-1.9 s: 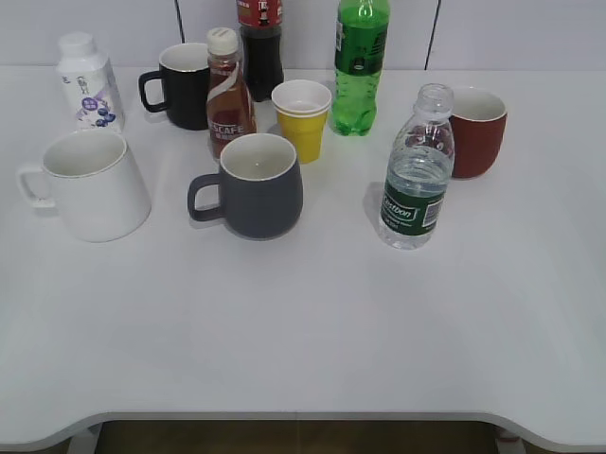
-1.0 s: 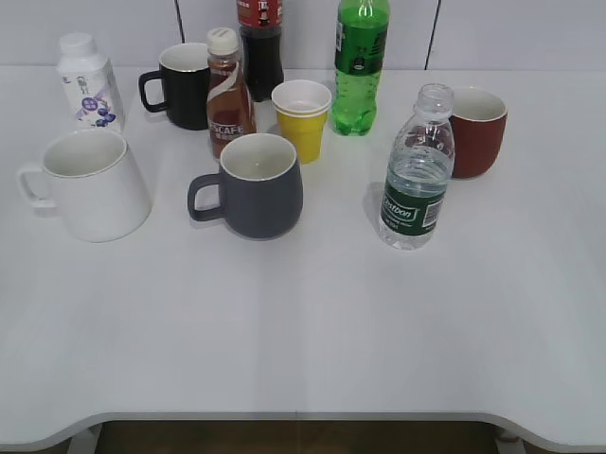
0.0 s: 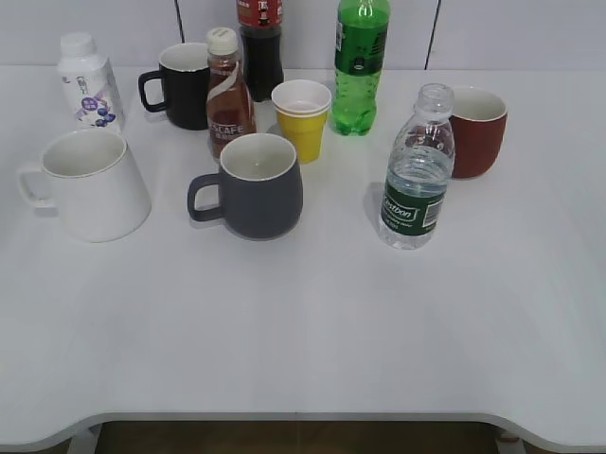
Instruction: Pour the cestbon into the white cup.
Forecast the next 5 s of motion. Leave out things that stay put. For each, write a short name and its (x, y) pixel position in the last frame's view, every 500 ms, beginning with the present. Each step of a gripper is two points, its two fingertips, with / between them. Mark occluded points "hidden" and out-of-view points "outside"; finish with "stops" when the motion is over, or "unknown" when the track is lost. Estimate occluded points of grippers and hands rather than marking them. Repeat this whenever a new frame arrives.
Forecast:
white mug: (92, 186) (92, 186) (92, 186) (92, 186) (92, 186) (90, 197) (76, 178) (62, 160) (84, 174) (127, 207) (206, 185)
clear Cestbon water bottle: (417, 170) (417, 170) (417, 170) (417, 170) (417, 170) (417, 170) (417, 170) (417, 170) (412, 160) (404, 145) (337, 72)
robot's left gripper: outside outside outside/(28, 181) outside/(34, 191) (16, 183)/(45, 185) (41, 170)/(44, 170) (11, 116)/(15, 117) outside (24, 114)/(27, 115) (82, 153)/(86, 154) (171, 123)/(174, 125)
robot's right gripper: outside outside outside outside outside outside outside (479, 180)/(533, 162) (401, 215)/(442, 196) (374, 186)/(403, 168) (344, 124)/(367, 77)

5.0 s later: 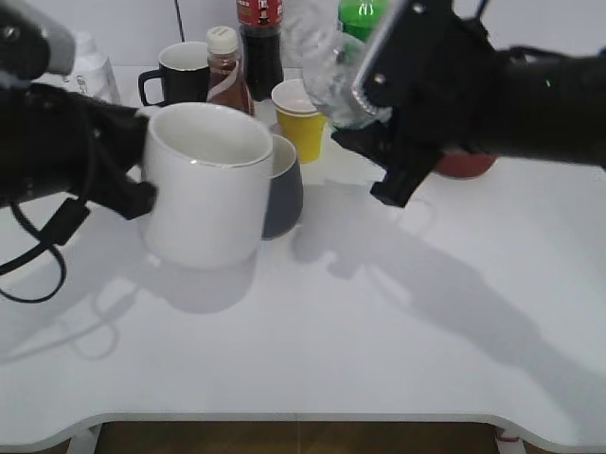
white mug: (205, 184) (222, 188) (237, 193) (248, 201) (250, 203) (251, 205) (251, 206) (185, 153) (119, 101) (94, 112) (106, 165)
clear Cestbon water bottle: (337, 72) (334, 70) (329, 68) (321, 65) (315, 59) (307, 40) (308, 42) (374, 54) (439, 66) (476, 95) (476, 99)
robot's left gripper: (165, 125)/(167, 127) (190, 129)/(193, 131) (203, 132)/(206, 134) (210, 134)/(212, 136) (209, 135)/(212, 137) (210, 136)/(212, 138) (209, 137)/(212, 139) (209, 137)/(212, 139) (134, 67)/(137, 68) (40, 79)/(42, 80) (70, 153)/(73, 154)
robot's right gripper: (345, 131)/(368, 85) (356, 95)/(364, 38) (352, 85)/(348, 26) (345, 73)/(334, 14) (340, 63)/(324, 5) (333, 37)/outside (333, 33)/outside (340, 51)/outside (391, 52)/(434, 27) (436, 120)/(477, 111) (436, 124)/(477, 115)

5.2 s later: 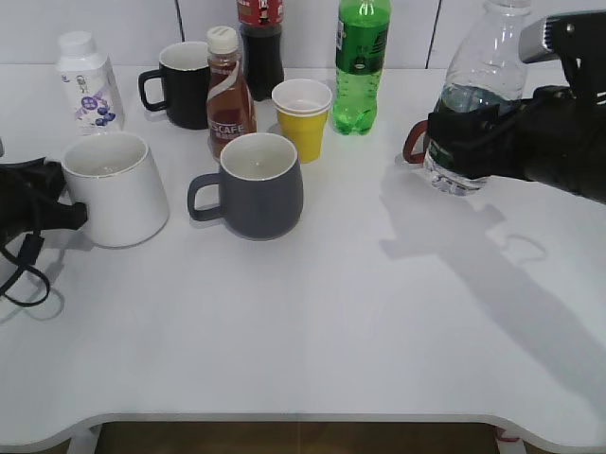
clear Cestbon water bottle: (476, 99) (476, 99) (465, 116) (436, 158) (432, 167) stops
robot's left gripper: (66, 164)/(69, 164) (49, 189)/(68, 193) (37, 195)/(59, 200) (17, 212)/(40, 216) outside/(23, 186) outside outside stops
robot's right gripper: (436, 124)/(477, 115) (436, 124)/(477, 115) (431, 137)/(471, 128) (404, 186)/(439, 176) (399, 173)/(445, 154) (537, 44)/outside outside outside stops

